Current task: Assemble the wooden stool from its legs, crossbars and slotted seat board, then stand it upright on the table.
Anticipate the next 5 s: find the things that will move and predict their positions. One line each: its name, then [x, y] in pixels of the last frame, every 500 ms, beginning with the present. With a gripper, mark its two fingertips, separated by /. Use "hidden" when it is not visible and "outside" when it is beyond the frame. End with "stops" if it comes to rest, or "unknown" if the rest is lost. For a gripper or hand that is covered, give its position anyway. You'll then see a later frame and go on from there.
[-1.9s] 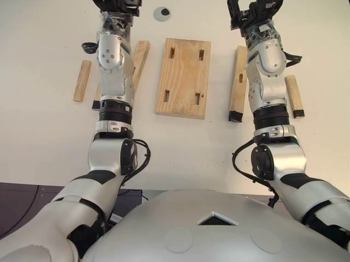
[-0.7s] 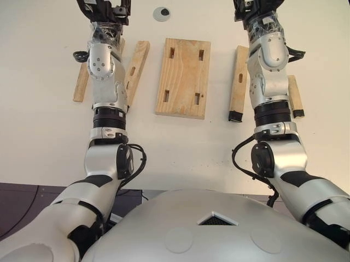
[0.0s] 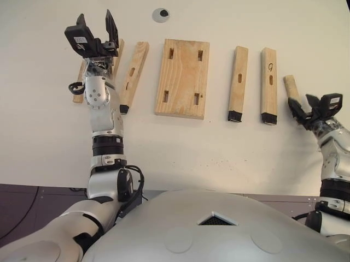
short wooden crossbar with black tip: [294, 96] [287, 98] [250, 61] [213, 23] [192, 7] [128, 27] [90, 47] [93, 50] [97, 49] [93, 34] [83, 8]
wooden leg with black tip: [109, 73] [109, 73] [109, 73] [109, 73] [109, 73] [109, 73] [108, 73] [109, 73] [111, 73] [108, 57] [101, 30]
left gripper: [82, 14]/[108, 9] [85, 17]/[110, 13] [115, 10]/[138, 8] [144, 3]/[167, 2] [156, 0]/[173, 0] [108, 16]/[119, 14] [81, 34]/[89, 31] [86, 49]/[97, 49] [92, 69]/[107, 71] [92, 68]/[110, 69] [89, 52]/[107, 52]
right gripper: [289, 98]/[306, 94] [283, 107]/[295, 105] [246, 70]/[259, 62] [209, 33]/[222, 19] [193, 25]/[208, 6] [204, 26]/[223, 7] [210, 26]/[230, 9] [210, 28]/[231, 11] [214, 28]/[235, 13] stops

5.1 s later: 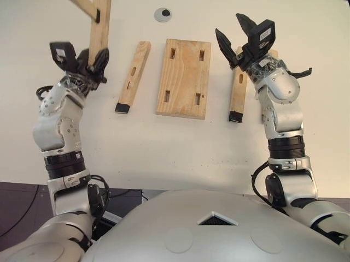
short wooden crossbar with black tip: [81, 3] hidden hidden hidden hidden [192, 4] [178, 46] [187, 56] [195, 57] [200, 62] [191, 68]
wooden leg with black tip: [100, 25] [152, 17] [205, 10] [209, 12] [209, 12] [223, 25] [217, 45] [230, 57] [238, 61] [242, 66] [234, 66]
left gripper: [89, 49]/[107, 49] [139, 40]/[153, 40] [190, 32]/[200, 31] [191, 41]/[201, 43] [189, 44]/[198, 46] [153, 36]/[161, 32] [142, 34]/[149, 27] [96, 24]/[88, 8] [95, 26]/[88, 9] [95, 26]/[90, 9] [101, 30]/[97, 14]
right gripper: [215, 29]/[237, 14] [214, 14]/[226, 7] [213, 0]/[214, 0] [217, 0]/[216, 0] [215, 0]/[211, 0] [220, 20]/[230, 13] [206, 62]/[217, 44] [215, 75]/[225, 57] [220, 80]/[232, 61] [225, 84]/[236, 64] [219, 85]/[227, 64]

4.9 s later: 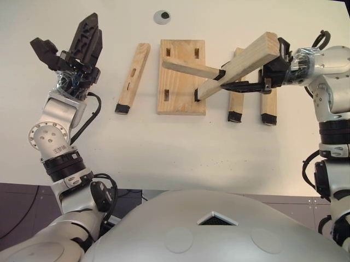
slotted wooden seat board: [182, 77] [189, 74] stops
short wooden crossbar with black tip: [193, 69] [184, 67] [186, 71] stops
wooden leg with black tip: [236, 68] [224, 61] [227, 66] stops
wooden leg marked 9: [270, 86] [270, 86] [271, 86] [279, 80] [286, 36] [287, 1] [266, 1] [254, 1] [213, 1] [121, 34] [130, 54]
left gripper: [101, 29]/[96, 13] [103, 34]/[100, 19] [103, 37]/[101, 23] [105, 44]/[105, 31] outside outside outside outside outside [130, 28]/[135, 33] [139, 45]/[145, 61]
right gripper: [220, 86]/[229, 65] [213, 80]/[221, 59] [245, 77]/[260, 59] [267, 94]/[284, 94] outside outside outside [249, 0]/[254, 0] outside outside outside

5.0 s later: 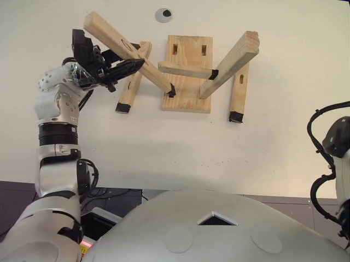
slotted wooden seat board: [186, 73] [189, 72] [191, 72] [193, 72] [194, 72] [195, 72] [196, 73] [197, 71] [191, 72] [179, 102] [180, 103]
short wooden crossbar with black tip: [186, 71] [190, 69] [196, 68] [199, 68] [200, 68] [201, 69] [202, 70] [206, 69] [197, 71] [217, 89] [218, 90]
wooden leg with black tip: [227, 66] [232, 64] [238, 63] [241, 63] [243, 62] [244, 63] [245, 63] [248, 58] [238, 61] stops
wooden leg marked 9: [130, 54] [146, 53] [157, 53] [161, 55] [162, 57] [165, 57] [168, 58] [171, 60] [159, 61] [200, 117] [201, 117]
left gripper: [139, 45]/[145, 61] [158, 50]/[161, 68] [170, 53]/[172, 72] [173, 54]/[175, 73] [173, 56]/[176, 75] [176, 57]/[178, 75] [179, 57]/[180, 76] [168, 71]/[171, 92] [162, 36]/[176, 52] [206, 86]/[205, 106] [184, 80]/[192, 99]
right gripper: outside outside outside outside [181, 71]/[181, 55] [180, 74]/[180, 59] [179, 77]/[180, 62] outside [235, 95]/[239, 73] [230, 83]/[243, 65] [240, 76]/[253, 58]

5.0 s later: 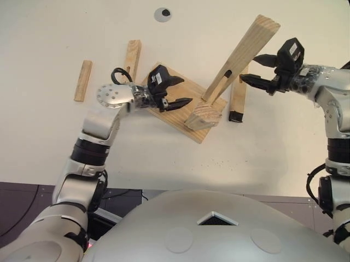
slotted wooden seat board: [180, 103] [179, 103] [183, 103] [185, 102] [185, 102] [186, 96] stops
short wooden crossbar with black tip: [218, 90] [220, 85] [224, 73] [218, 59] [207, 47] [193, 35] stops
wooden leg with black tip: [239, 60] [238, 56] [226, 42] [203, 31] [180, 26] [162, 25] stops
wooden leg with black tip: [239, 84] [239, 82] [244, 71] [248, 63] stops
wooden leg marked 9: [201, 117] [211, 115] [234, 97] [245, 72] [239, 48] [225, 27] stops
left gripper: [184, 80]/[192, 99] [153, 68]/[154, 91] [143, 80]/[142, 103] [149, 89]/[149, 110] [157, 82]/[156, 104] [156, 70]/[162, 94] [50, 66]/[73, 70] [64, 79]/[80, 81] [91, 73]/[103, 73] [134, 36]/[148, 37] [178, 0]/[194, 0]
right gripper: [240, 76]/[253, 58] [221, 118]/[229, 100] [223, 119]/[229, 103] [222, 110]/[229, 96] [210, 114]/[218, 101] [211, 102]/[223, 90] [225, 86]/[239, 71] [224, 51]/[240, 38] [224, 31]/[240, 18] outside outside

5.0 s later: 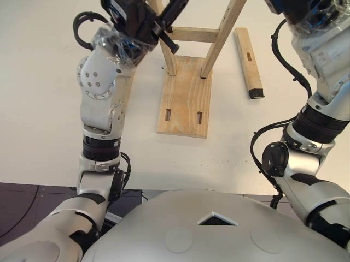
short plain wooden crossbar: hidden hidden hidden [271, 22] [266, 29] [260, 36] [259, 44] [262, 45] [265, 45] hidden hidden
left gripper: [178, 0]/[194, 0] [146, 0]/[168, 0] [113, 0]/[142, 0] [88, 0]/[121, 0] [88, 0]/[121, 0] [89, 0]/[121, 0] [88, 0]/[121, 0] [84, 0]/[117, 0] [82, 0]/[115, 0] [175, 6]/[190, 1] outside
right gripper: outside outside outside [276, 7]/[285, 11] [270, 15]/[280, 19] [264, 24]/[273, 27] [259, 42]/[269, 43] [253, 73]/[267, 70] [250, 85]/[265, 80] outside [257, 0]/[268, 0]

